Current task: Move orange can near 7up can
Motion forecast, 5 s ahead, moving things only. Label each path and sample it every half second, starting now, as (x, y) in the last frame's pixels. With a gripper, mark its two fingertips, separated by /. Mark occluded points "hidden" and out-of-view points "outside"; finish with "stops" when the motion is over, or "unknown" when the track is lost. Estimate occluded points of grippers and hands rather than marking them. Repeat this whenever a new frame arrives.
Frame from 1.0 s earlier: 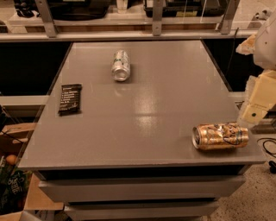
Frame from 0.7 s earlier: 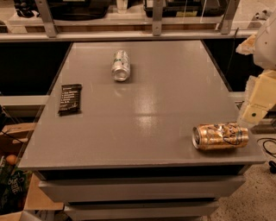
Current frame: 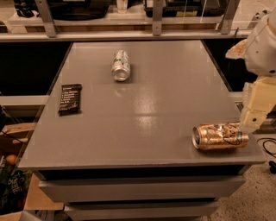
orange can: (220, 136) (220, 136) (220, 136) (219, 134) (215, 130) (213, 122) (212, 109) (207, 102) (195, 90) (177, 81) (154, 71)
robot gripper: (245, 130)/(226, 56) (242, 141)/(218, 70) (239, 152)/(210, 85) (234, 153)/(208, 98) (224, 145)/(210, 117) (223, 136)/(210, 110) (223, 123)/(208, 98) (219, 115)/(203, 91) (209, 101)/(191, 79) (192, 89)/(173, 70) (168, 78)/(149, 62)

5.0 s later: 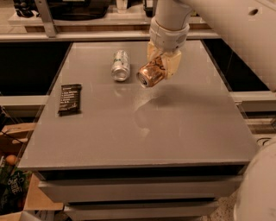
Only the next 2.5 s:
orange can: (154, 71) (149, 70) (144, 70) (143, 71) (142, 72) (142, 73)
robot gripper: (168, 78)/(149, 62) (163, 76)/(145, 61) (157, 75)/(138, 60) (156, 76)/(138, 62) (155, 78)/(138, 63) (154, 79)/(138, 64)

